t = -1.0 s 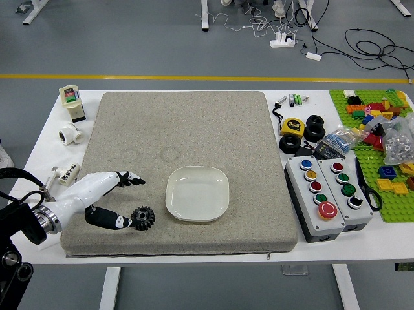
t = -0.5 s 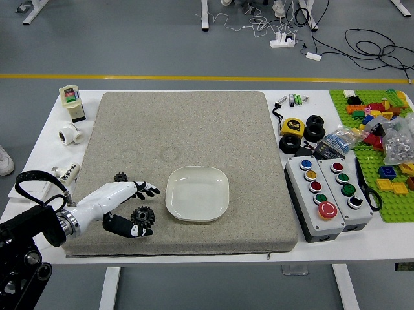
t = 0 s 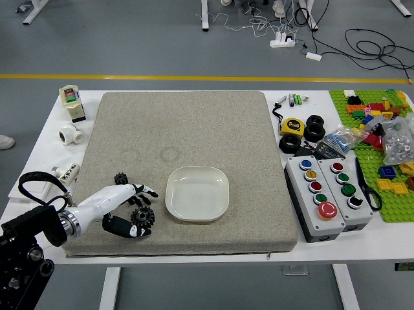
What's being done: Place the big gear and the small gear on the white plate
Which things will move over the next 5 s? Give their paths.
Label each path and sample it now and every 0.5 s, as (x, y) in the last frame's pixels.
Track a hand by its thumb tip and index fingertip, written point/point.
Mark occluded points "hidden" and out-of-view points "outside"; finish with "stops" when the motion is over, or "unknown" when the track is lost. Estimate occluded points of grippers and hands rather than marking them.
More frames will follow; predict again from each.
big black gear: (143, 218) (142, 218) (145, 214) (152, 199) (186, 195) (199, 190) (211, 193) stops
small black gear: (121, 180) (120, 180) (120, 181) hidden (120, 181) hidden hidden hidden (119, 181) (118, 177) (140, 169)
white and black robot hand: (151, 232)/(158, 196) (148, 229)/(153, 207) (151, 224)/(156, 203) (157, 211)/(162, 189) (191, 207)/(197, 187) (199, 202)/(207, 175) (183, 197)/(197, 149) (143, 184)/(154, 144) (127, 189)/(137, 161) (122, 185)/(129, 171) (143, 179)/(148, 172)

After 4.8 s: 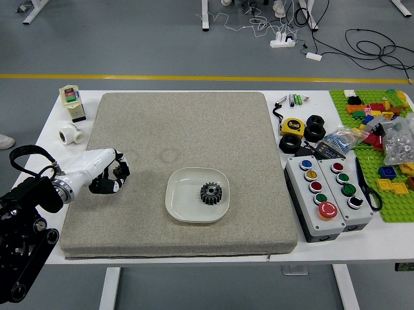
small black gear: (120, 172) (169, 165) (176, 193) (180, 210) stops
white and black robot hand: (125, 180)/(129, 174) (170, 176)/(178, 169) (176, 196)/(188, 158) (165, 188)/(170, 131) (133, 143)/(117, 96) (111, 121)/(97, 107) (88, 115)/(97, 117) (74, 112)/(92, 118) (70, 111)/(90, 118) stops

